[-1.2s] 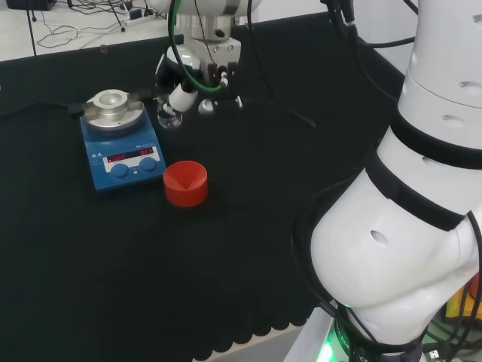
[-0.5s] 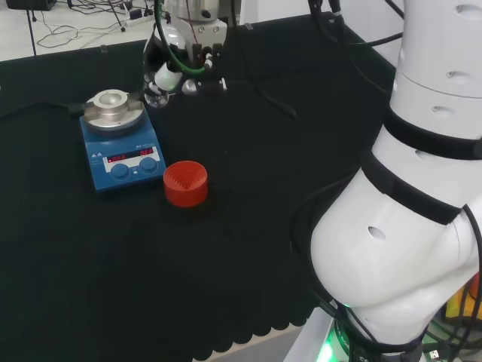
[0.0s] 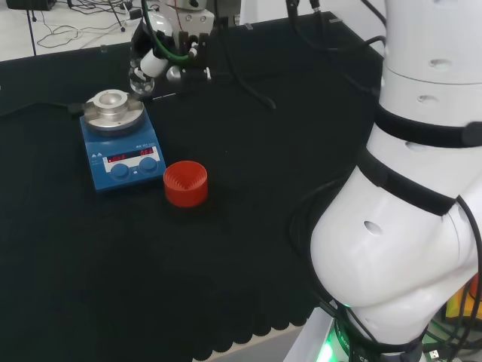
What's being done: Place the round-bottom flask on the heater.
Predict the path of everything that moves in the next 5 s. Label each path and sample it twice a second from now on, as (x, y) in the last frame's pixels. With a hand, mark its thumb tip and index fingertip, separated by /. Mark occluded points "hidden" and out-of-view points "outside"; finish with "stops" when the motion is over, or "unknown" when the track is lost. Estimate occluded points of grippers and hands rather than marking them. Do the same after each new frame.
round-bottom glass flask: (141, 77) (130, 72) (123, 75) (117, 76) (114, 79) (111, 82) (110, 84) (108, 86) (108, 87) stops
five-fingered robot hand: (138, 74)/(135, 62) (127, 69)/(125, 57) (118, 72)/(117, 60) (113, 72)/(111, 62) (110, 75)/(108, 64) (108, 77)/(105, 67) (106, 79)/(103, 68) (104, 80)/(101, 70) stops

